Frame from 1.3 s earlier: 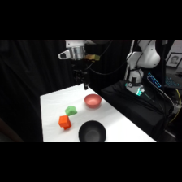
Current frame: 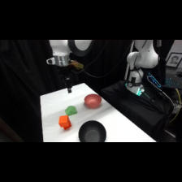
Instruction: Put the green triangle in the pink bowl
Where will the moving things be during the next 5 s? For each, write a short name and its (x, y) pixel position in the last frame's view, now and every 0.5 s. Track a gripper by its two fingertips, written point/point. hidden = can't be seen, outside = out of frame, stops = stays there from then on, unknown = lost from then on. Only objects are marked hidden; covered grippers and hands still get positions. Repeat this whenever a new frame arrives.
green triangular block: (71, 111) (71, 111) (71, 111) (71, 111) (71, 111) (71, 111) (71, 111) (71, 111) (71, 111) (70, 107) (71, 100)
gripper: (67, 87)/(70, 92) (65, 92)/(66, 98) (66, 95)/(67, 101) (67, 98)/(69, 104) (69, 100)/(71, 106) (69, 103)/(72, 109) (69, 106)/(72, 112) (70, 109)/(72, 113) (71, 110)/(72, 112) (70, 108)/(71, 109) (71, 100)/(72, 101)

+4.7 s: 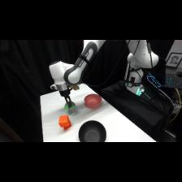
green triangular block: (70, 106) (72, 98) (78, 92) (84, 91) (89, 92) (92, 94) (92, 97) (93, 100) (93, 102) stops
gripper: (70, 105)/(70, 107) (72, 98)/(73, 99) (78, 93)/(79, 94) (84, 91)/(85, 92) (88, 92)/(89, 93) (91, 94)/(92, 95) (91, 97)/(92, 99) (91, 98)/(93, 101) (91, 96)/(93, 101) (90, 93)/(93, 98) (90, 87)/(93, 91)

